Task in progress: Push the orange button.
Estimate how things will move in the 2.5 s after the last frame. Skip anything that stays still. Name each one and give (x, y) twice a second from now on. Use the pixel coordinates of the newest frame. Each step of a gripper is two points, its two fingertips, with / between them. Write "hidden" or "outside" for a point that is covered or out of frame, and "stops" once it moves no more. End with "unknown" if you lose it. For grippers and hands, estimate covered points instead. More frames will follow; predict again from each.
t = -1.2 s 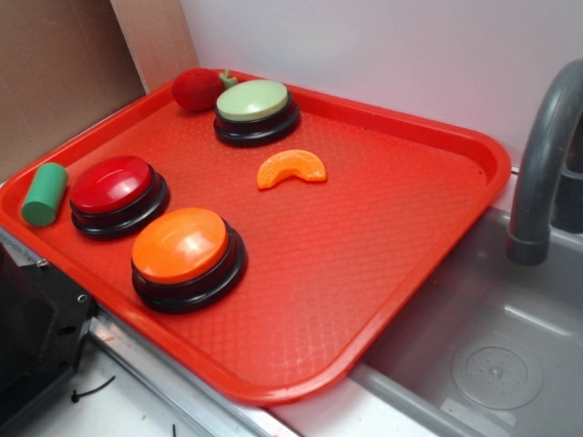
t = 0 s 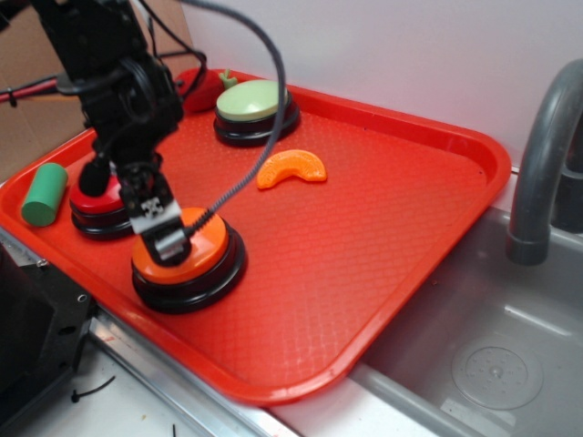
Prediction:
robot's right gripper: (157, 194)/(179, 237) (179, 221)/(202, 266) (172, 205)/(195, 250) (164, 155)/(193, 192) (147, 126)/(177, 163) (130, 100)/(163, 136)

